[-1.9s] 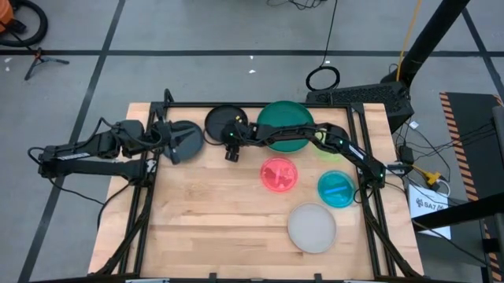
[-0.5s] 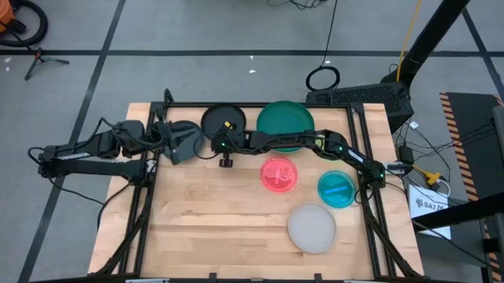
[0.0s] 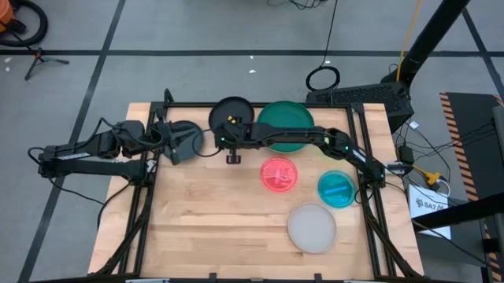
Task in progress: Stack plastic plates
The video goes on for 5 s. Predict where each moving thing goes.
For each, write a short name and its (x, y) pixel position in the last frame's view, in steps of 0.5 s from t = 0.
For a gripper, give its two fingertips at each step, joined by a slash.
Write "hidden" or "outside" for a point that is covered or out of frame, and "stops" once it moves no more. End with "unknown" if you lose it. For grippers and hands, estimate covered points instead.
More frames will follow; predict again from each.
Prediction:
black plate: (232, 117) (251, 109) (263, 108) (277, 116) (285, 123) stops
robot's left gripper: (194, 127)/(195, 131) (194, 128)/(195, 132) (194, 130)/(195, 134) (194, 130)/(195, 133) (194, 129)/(195, 133) (194, 128)/(195, 132) (198, 131)/(199, 134) (208, 137)/(210, 140) (202, 132)/(203, 134) (196, 132)/(198, 134) (192, 138)/(197, 143)
robot's right gripper: (226, 139)/(226, 138) (244, 131)/(244, 130) (255, 127)/(255, 127) (270, 132)/(270, 131) (275, 134)/(275, 133) (274, 136)/(276, 132) (274, 147)/(276, 142) (284, 152)/(286, 148) (292, 152)/(294, 147) (290, 158)/(291, 152) (290, 158)/(291, 152)

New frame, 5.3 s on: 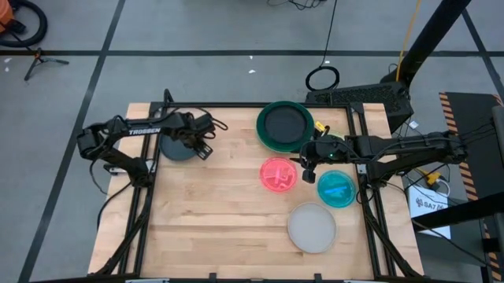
dark blue-grey plate: (182, 141) (182, 141) (182, 141) (182, 141) (182, 139) (199, 134) (226, 128) (248, 126) (258, 121) (263, 111) (278, 115)
robot's left gripper: (194, 143)/(199, 148) (194, 148)/(200, 152) (195, 149)/(201, 154) (194, 150)/(200, 154) (196, 152)/(199, 155) (200, 150)/(200, 150) (224, 145)/(224, 145) (245, 148)/(245, 148) (252, 142)/(252, 142) (257, 132)/(257, 133) (268, 131)/(268, 131)

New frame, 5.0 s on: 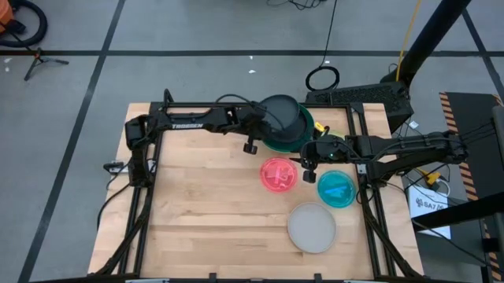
dark blue-grey plate: (278, 115) (281, 120) (281, 123) (280, 123) (280, 123) stops
robot's left gripper: (268, 131)/(268, 131) (270, 137)/(270, 137) (270, 137)/(270, 138) (270, 135)/(269, 137) (270, 134)/(269, 137) (271, 132)/(270, 138) (265, 137)/(265, 143) (247, 135)/(248, 140) (230, 125)/(232, 131) (219, 118)/(220, 124) (219, 123)/(221, 129)
robot's right gripper: (290, 157)/(290, 152) (289, 157)/(290, 151) (288, 156)/(289, 151) (288, 156)/(289, 151) (288, 156)/(289, 151) (288, 156)/(289, 151) (288, 156)/(289, 151) (288, 152)/(290, 147) (274, 157)/(276, 152) (286, 187)/(289, 184) (313, 189)/(318, 187)

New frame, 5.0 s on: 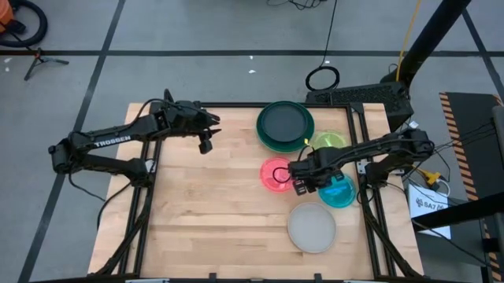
light grey plate: (312, 228) (312, 228) (312, 228) (312, 228) (312, 228) (312, 228) (312, 228) (312, 228) (310, 228) (301, 228) (292, 228)
translucent teal plate: (336, 189) (336, 189) (336, 189) (336, 186) (334, 183) (331, 182) (328, 179) stops
robot's right gripper: (313, 189)/(318, 187) (313, 189)/(318, 188) (314, 186)/(319, 185) (314, 187)/(318, 186) (315, 189)/(315, 188) (317, 188)/(317, 188) (310, 184)/(310, 184) (304, 194)/(308, 190) (301, 206)/(300, 200) (299, 209)/(298, 203) (298, 211)/(298, 210)

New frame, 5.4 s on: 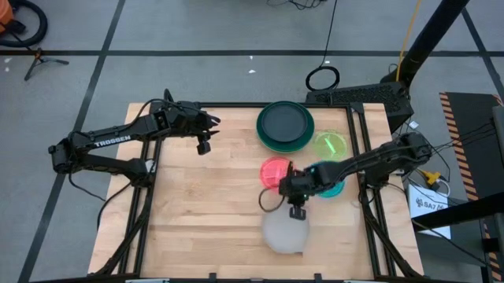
light grey plate: (285, 228) (271, 183) (277, 141) (282, 124) stops
robot's right gripper: (287, 202)/(287, 202) (282, 167)/(282, 166) (290, 127)/(290, 127) (309, 114)/(309, 114) (310, 113)/(311, 113) (308, 112)/(311, 112) (304, 117)/(308, 116) (303, 142)/(307, 141) (299, 167)/(303, 164) (304, 183)/(308, 181) (308, 191)/(313, 189)

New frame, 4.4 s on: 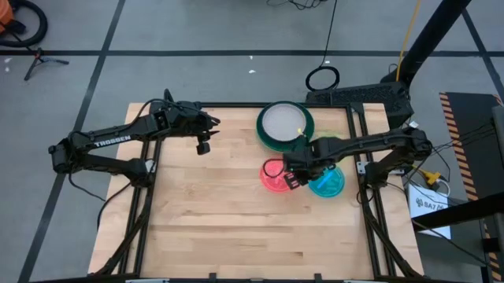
translucent teal plate: (325, 179) (325, 179) (325, 179) (326, 179) (326, 180) (324, 182) (321, 183) (316, 181) (316, 179) (314, 173) (307, 163)
robot's right gripper: (302, 180)/(307, 178) (308, 190)/(312, 188) (310, 191)/(314, 189) (307, 191)/(312, 189) (307, 192)/(311, 189) (309, 192)/(310, 191) (304, 190)/(304, 190) (305, 187)/(305, 187) (311, 187)/(311, 187) (309, 183)/(309, 183) (302, 166)/(302, 166)

